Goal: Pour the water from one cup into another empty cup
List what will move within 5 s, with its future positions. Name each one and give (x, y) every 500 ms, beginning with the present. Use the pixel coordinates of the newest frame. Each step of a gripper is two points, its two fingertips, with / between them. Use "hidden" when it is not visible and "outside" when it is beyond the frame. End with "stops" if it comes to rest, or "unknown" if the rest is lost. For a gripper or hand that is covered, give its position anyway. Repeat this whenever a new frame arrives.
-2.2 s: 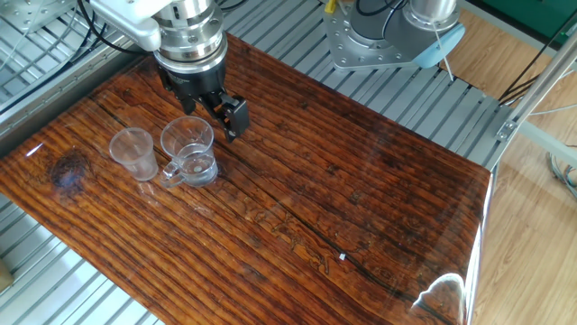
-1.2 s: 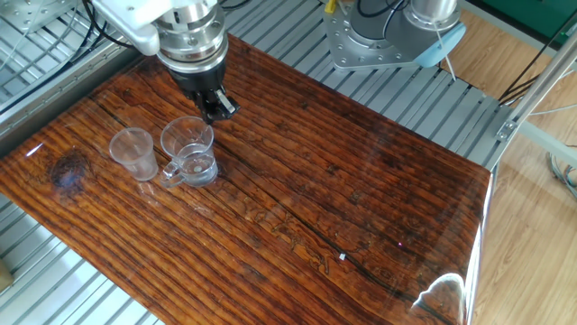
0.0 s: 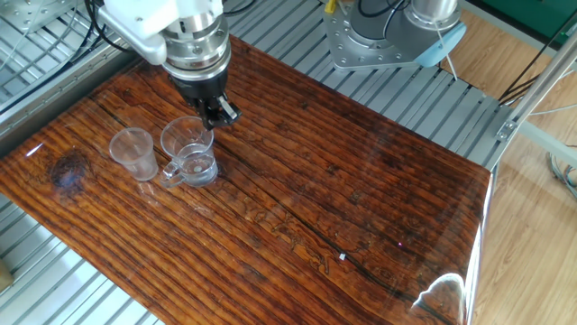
gripper: (212, 123)/(211, 123) (210, 131)/(209, 130) (206, 132)/(206, 132) (211, 132)/(210, 132) (208, 135)/(208, 135) (185, 145)/(185, 145) (155, 168)/(154, 167) (142, 182)/(137, 178) (152, 192)/(139, 180) (160, 196)/(142, 180) (172, 188)/(155, 173)

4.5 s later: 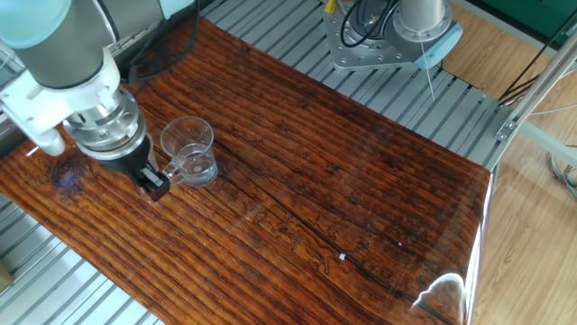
gripper: (160, 196)/(142, 180) (172, 188)/(154, 173) (177, 185)/(159, 171) (177, 185)/(159, 171) (180, 184)/(163, 171) (182, 180)/(166, 168) stops

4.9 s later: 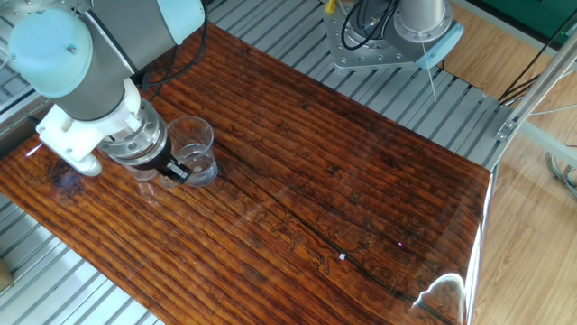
clear glass mug with handle: (189, 153) (189, 153) (189, 153) (189, 152) (189, 149) (190, 151) (187, 154) (185, 156) (181, 158) (177, 160) (175, 166)
gripper: (181, 179)/(167, 169) (182, 176)/(169, 167) (183, 176)/(169, 167) (180, 174)/(173, 169) (177, 169)/(176, 169) (179, 171)/(178, 170) (177, 177)/(176, 177) (184, 179)/(183, 179) (183, 181)/(182, 181) (184, 181)/(183, 181) (189, 184)/(188, 184)

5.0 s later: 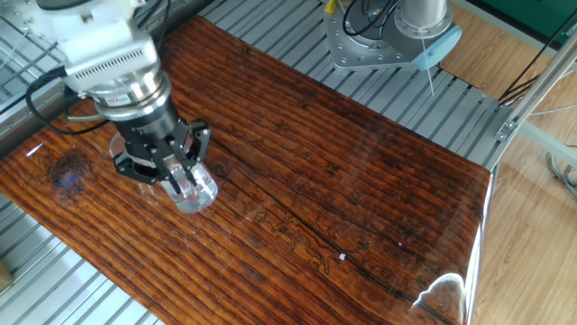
clear glass mug with handle: (175, 166) (170, 156) (165, 152) (158, 154) (151, 155) (151, 162) (146, 160) (137, 153) (139, 148) (144, 146) (147, 150)
gripper: (189, 183)/(188, 184) (185, 166)/(184, 167) (181, 159)/(180, 159) (175, 160)/(174, 161) (167, 163)/(166, 164) (170, 167)/(169, 168) (163, 157)/(162, 158) (154, 147)/(154, 148) (156, 143)/(156, 143) (160, 141)/(160, 142) (166, 145)/(166, 146)

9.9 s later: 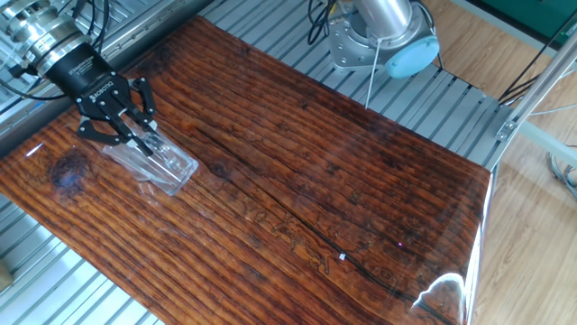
clear glass mug with handle: (149, 153) (151, 153) (152, 152) (153, 150) (153, 149) (151, 148) (148, 151) (163, 159) (184, 159) (199, 162) (208, 157)
gripper: (162, 144)/(162, 145) (164, 142)/(163, 143) (165, 140)/(164, 141) (165, 139)/(164, 140) (165, 139)/(164, 140) (162, 141)/(161, 142) (158, 151)/(157, 151) (170, 168)/(169, 168) (190, 178)/(189, 178) (207, 181)/(206, 181) (212, 178)/(211, 178)

